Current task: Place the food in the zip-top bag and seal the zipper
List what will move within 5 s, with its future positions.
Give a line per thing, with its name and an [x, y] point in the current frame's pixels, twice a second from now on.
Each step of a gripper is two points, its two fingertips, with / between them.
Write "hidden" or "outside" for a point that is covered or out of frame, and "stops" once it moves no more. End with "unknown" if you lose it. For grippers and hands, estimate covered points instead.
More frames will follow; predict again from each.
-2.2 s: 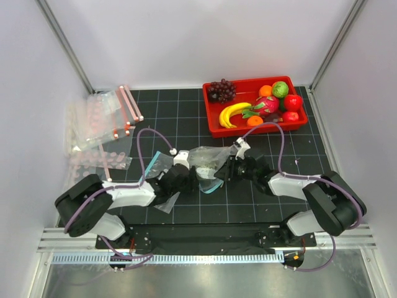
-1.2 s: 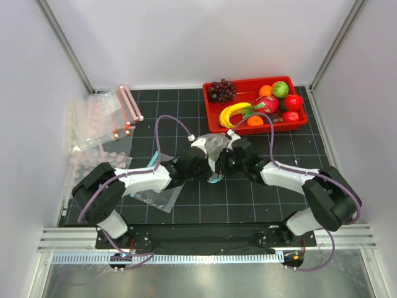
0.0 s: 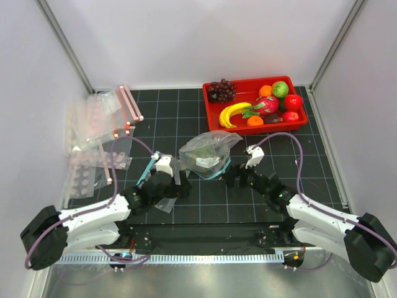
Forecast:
clear zip-top bag with blue zipper: [208, 154] [208, 153] [207, 152] [207, 148] [207, 145] [204, 145] [202, 144] [202, 138] [198, 143] [194, 155] [181, 153]
green netted melon with stem: [202, 158] [202, 157] [202, 156] [202, 154] [201, 150] [200, 146] [200, 144] [203, 143] [198, 149] [195, 158] [183, 156]
flat zip-top bag with white label: [160, 183] [160, 182] [161, 182] [161, 181] [165, 180] [168, 180] [168, 180] stops
robot's left gripper: [171, 183]/[190, 185] [161, 177]/[178, 175] [173, 167]/[188, 170] [180, 162]/[195, 167] [192, 161]/[197, 162] [196, 164]/[196, 164] [205, 157]/[205, 158] [203, 167]/[203, 167] [200, 167]/[200, 166] [194, 162]/[194, 162] [185, 160]/[185, 160]
robot's right gripper: [223, 174]/[239, 169] [226, 161]/[240, 160] [223, 160]/[236, 158] [219, 152]/[230, 149] [218, 152]/[221, 152] [211, 157]/[211, 157] [210, 155]/[210, 155] [221, 144]/[221, 144] [221, 146]/[222, 146] [219, 157]/[234, 153] [213, 162]/[228, 156]

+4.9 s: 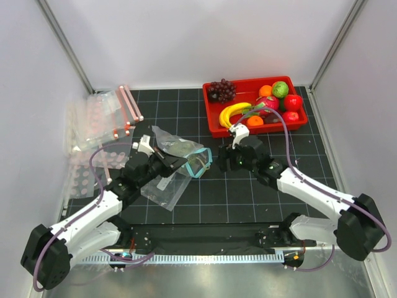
clear zip-top bag with blue zipper: [182, 153] [180, 153] [180, 153] [185, 154] [174, 147] [170, 151] [169, 151] [171, 151] [186, 148] [208, 149] [211, 153]
green netted melon with stem: [184, 156] [181, 155] [180, 155] [178, 160] [171, 152] [169, 154] [168, 155] [170, 154] [186, 151] [208, 150] [211, 153]
flat zip-top bag with white label: [165, 180] [164, 180] [165, 180] [165, 180] [163, 177] [162, 176] stops
robot's left gripper: [185, 159]/[186, 159] [183, 161]/[184, 161] [180, 155]/[181, 154] [175, 145]/[176, 143] [173, 139]/[174, 138] [168, 149]/[169, 149] [168, 151]/[169, 150] [168, 151]/[169, 151] [160, 149]/[161, 148] [160, 146]/[177, 142] [186, 153]/[207, 159]
robot's right gripper: [216, 162]/[231, 156] [204, 163]/[218, 154] [211, 153]/[211, 153] [229, 139]/[229, 139] [213, 146]/[225, 142] [199, 150]/[210, 146] [194, 153]/[204, 146] [188, 148]/[190, 146] [207, 135]/[207, 135] [216, 136]/[216, 136] [214, 139]/[214, 138]

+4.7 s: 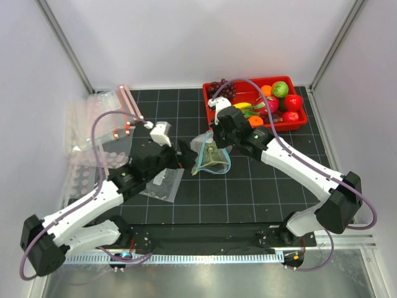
clear zip-top bag with blue zipper: [210, 153] [211, 153] [211, 153] [198, 156] [187, 154] [184, 152] [183, 149] [181, 160] [182, 158] [186, 157] [193, 158]
green netted melon with stem: [210, 153] [211, 154] [210, 154] [194, 156] [186, 153] [182, 153] [179, 153] [177, 166] [179, 163] [183, 161] [189, 161]
flat zip-top bag with white label: [160, 174] [160, 174] [160, 174] [154, 175] [152, 176] [151, 176] [150, 178] [147, 179] [148, 178] [150, 178] [155, 177]
robot's left gripper: [176, 151]/[196, 153] [191, 150]/[208, 155] [203, 150]/[204, 150] [183, 139]/[183, 139] [176, 140]/[176, 140] [169, 140]/[169, 140] [178, 145]/[179, 145] [183, 156]/[184, 156] [176, 150]/[177, 150] [183, 157]/[184, 157] [185, 166]/[191, 168]
robot's right gripper: [215, 138]/[215, 138] [213, 139]/[213, 139] [212, 138]/[212, 138] [203, 145]/[216, 140] [197, 156]/[209, 150] [199, 159]/[199, 159] [208, 131]/[208, 131] [202, 148]/[207, 147] [203, 158]/[208, 156] [210, 152]/[210, 152] [212, 152]/[212, 152]

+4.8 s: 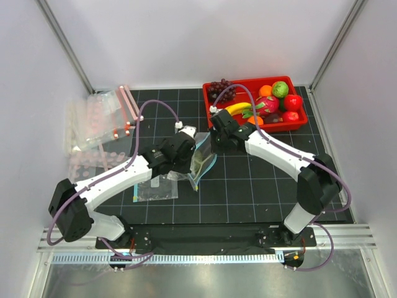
green netted melon with stem: [189, 161] [187, 161] [187, 161] [187, 161] [185, 158] [182, 158] stops
robot's left gripper: [187, 166]/[189, 167] [178, 158]/[192, 161] [187, 157]/[196, 160] [192, 159]/[193, 159] [187, 143]/[189, 143] [190, 143]/[190, 143] [195, 154]/[195, 154] [190, 154]/[191, 154] [181, 147]/[182, 147] [181, 148]/[181, 148] [182, 150]/[182, 150]
robot's right gripper: [213, 151]/[213, 151] [211, 153]/[211, 153] [210, 152]/[210, 152] [206, 152]/[213, 152] [214, 147]/[224, 145] [200, 149]/[211, 146] [198, 156]/[199, 156] [206, 140]/[209, 140] [218, 135]/[229, 134] [222, 116]/[241, 121] [217, 106]/[235, 112]

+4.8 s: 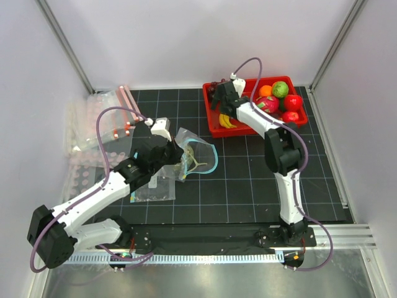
clear zip-top bag with blue zipper: [190, 155] [190, 155] [190, 155] [192, 155] [190, 155] [186, 155] [182, 152] [178, 148] [177, 148] [174, 148] [171, 150]
green netted melon with stem: [181, 158] [181, 158] [181, 158] [182, 158] [181, 158] [178, 158] [174, 157] [172, 156] [170, 156] [167, 156] [164, 156]
yellow banana bunch: [231, 114] [232, 114] [233, 113] [224, 135] [216, 163] [200, 171] [194, 162] [192, 147] [189, 145] [184, 144] [177, 148]
robot's right gripper: [217, 107]/[235, 113] [224, 110]/[231, 113] [225, 103]/[232, 106] [214, 132]/[221, 133] [211, 168]/[215, 165] [196, 179]/[199, 176] [189, 161]/[193, 161] [189, 139]/[191, 143] [189, 133]/[189, 139] [186, 132]/[185, 138] [173, 141]/[173, 148]

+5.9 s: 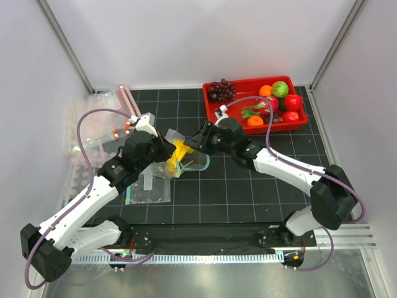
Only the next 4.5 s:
clear zip-top bag with blue zipper: [177, 157] [177, 157] [177, 157] [193, 149] [199, 151] [203, 147] [193, 150] [188, 152] stops
green netted melon with stem: [166, 161] [166, 161] [167, 161] [194, 156] [203, 159] [204, 158] [191, 161] [185, 163] stops
flat zip-top bag with white label: [148, 181] [148, 181] [148, 181] [164, 176] [169, 174] [169, 174] [150, 175] [144, 176] stops
yellow banana bunch: [177, 156] [178, 156] [179, 156] [188, 152] [195, 154] [197, 148] [186, 152] [180, 154] stops
robot's left gripper: [175, 146]/[175, 146] [174, 146]/[174, 146] [174, 146]/[174, 146] [178, 145]/[178, 145] [193, 149]/[193, 149] [197, 147]/[198, 147] [176, 139]/[176, 139] [173, 144]/[173, 144] [169, 142]/[170, 142] [172, 145]/[172, 144]
robot's right gripper: [185, 143]/[191, 146] [202, 150]/[215, 151] [207, 161]/[209, 161] [199, 133]/[199, 133] [190, 143]/[190, 143] [207, 137]/[207, 137] [215, 141]/[215, 141] [212, 141]/[222, 141] [246, 118]/[267, 124] [280, 96]/[298, 107]

